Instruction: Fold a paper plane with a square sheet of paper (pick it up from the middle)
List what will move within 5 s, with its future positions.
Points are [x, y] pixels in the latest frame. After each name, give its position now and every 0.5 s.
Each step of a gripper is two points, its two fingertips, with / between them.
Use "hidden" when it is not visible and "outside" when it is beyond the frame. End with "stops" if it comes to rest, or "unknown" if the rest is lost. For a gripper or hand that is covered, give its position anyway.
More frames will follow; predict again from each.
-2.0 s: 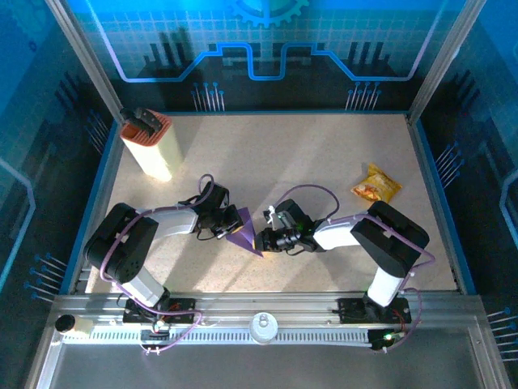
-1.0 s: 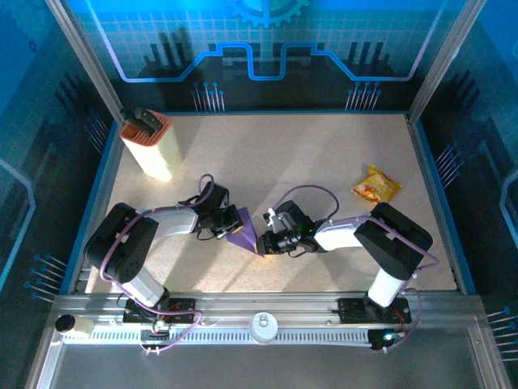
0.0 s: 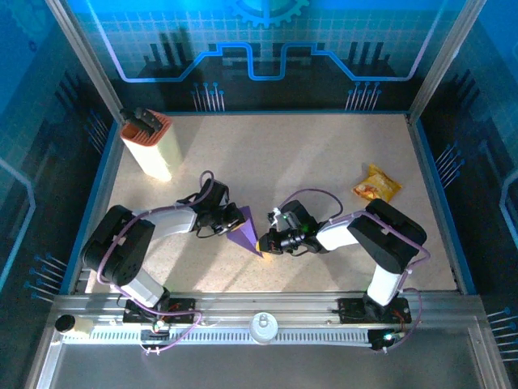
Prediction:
robot's right gripper: [258, 249]/[258, 249] [257, 248]/[257, 248] [257, 248]/[257, 248] [257, 248]/[257, 248] [257, 248]/[257, 248] [258, 245]/[262, 246] [255, 245]/[262, 244] [257, 248]/[263, 248] [258, 246]/[262, 247] [257, 237]/[257, 237] [249, 243]/[249, 243]

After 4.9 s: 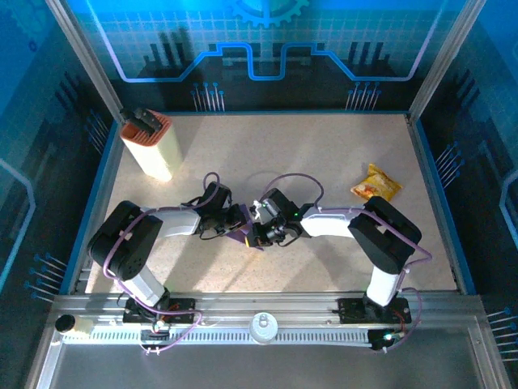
robot's left gripper: [244, 223]/[244, 223] [244, 223]/[245, 223] [244, 223]/[245, 223] [244, 223]/[245, 223] [244, 223]/[245, 222] [244, 223]/[245, 222] [244, 223]/[245, 222] [244, 223]/[245, 222] [244, 223]/[245, 222] [246, 209]/[249, 208] [248, 225]/[248, 224]
robot's right gripper: [248, 244]/[249, 244] [252, 245]/[252, 245] [254, 245]/[254, 245] [257, 245]/[257, 245] [253, 244]/[253, 244] [259, 246]/[260, 246] [259, 244]/[259, 244] [250, 237]/[251, 237] stops

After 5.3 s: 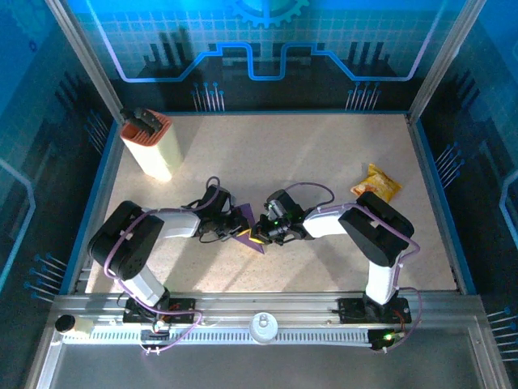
robot's left gripper: [248, 229]/[248, 229] [241, 217]/[241, 217] [228, 203]/[228, 202] [227, 199]/[228, 198] [250, 224]/[250, 224] stops
robot's right gripper: [252, 239]/[252, 239] [252, 239]/[252, 239] [252, 239]/[252, 239] [252, 239]/[252, 239] [251, 239]/[252, 239] [254, 241]/[254, 241] [256, 245]/[256, 245] [267, 257]/[268, 257] [250, 240]/[250, 240] [263, 253]/[264, 253] [269, 250]/[279, 253]

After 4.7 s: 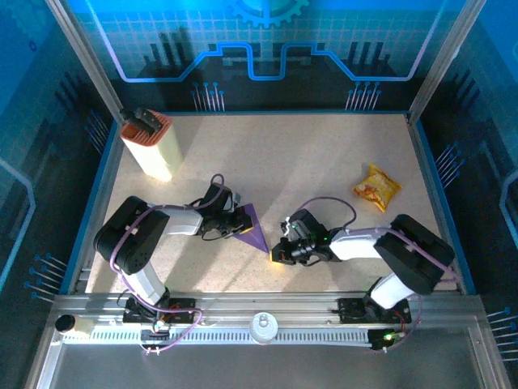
purple folded paper: [246, 227] [245, 228] [246, 229] [246, 229] [247, 230] [249, 230] [251, 230] [254, 230] [270, 218] [286, 207] [276, 223]
robot's left gripper: [252, 226]/[252, 226] [251, 227]/[252, 227] [252, 229]/[252, 229] [253, 229]/[253, 229] [254, 230]/[254, 229] [257, 230]/[257, 230] [257, 230]/[257, 230] [256, 230]/[258, 228] [239, 206]/[247, 199] [215, 214]/[224, 206] [204, 216]/[212, 207]
robot's right gripper: [272, 259]/[272, 259] [268, 251]/[277, 255] [268, 252]/[275, 256] [268, 252]/[275, 256] [268, 253]/[274, 256] [265, 250]/[271, 254] [264, 243]/[268, 245] [267, 246]/[268, 247] [283, 231]/[284, 231] [307, 220]/[309, 219] [266, 254]/[275, 245]

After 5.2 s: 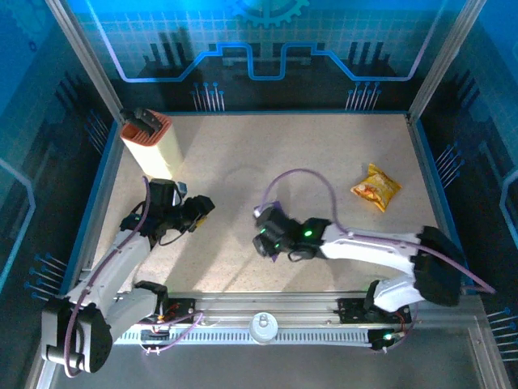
robot's left gripper: [206, 216]/[214, 207] [216, 222]/[224, 214] [221, 224]/[227, 217] [223, 223]/[229, 216] [225, 219]/[231, 212] [247, 228]/[250, 225] [267, 223]/[268, 223] [264, 227]/[264, 227] stops
robot's right gripper: [259, 242]/[271, 235] [271, 240]/[273, 240] [259, 243]/[263, 245] [271, 217]/[279, 220] [297, 217]/[304, 221] [290, 231]/[298, 234] [287, 231]/[294, 235] [283, 235]/[292, 240] [275, 229]/[281, 233] [276, 226]/[281, 229] [278, 226]/[282, 228]

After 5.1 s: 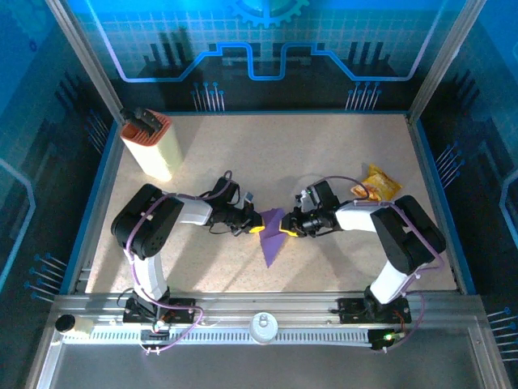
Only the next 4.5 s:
robot's left gripper: [264, 227]/[264, 227] [265, 225]/[267, 224] [264, 228]/[264, 228] [265, 230]/[265, 230] [265, 230]/[265, 230] [265, 230]/[265, 230] [268, 224]/[272, 223] [265, 249]/[274, 256] [267, 246]/[276, 256] [264, 245]/[270, 251]
robot's right gripper: [280, 228]/[283, 230] [286, 235]/[286, 235] [282, 241]/[285, 244] [281, 229]/[287, 234] [278, 232]/[283, 235] [279, 234]/[280, 235] [286, 228]/[287, 228] stops

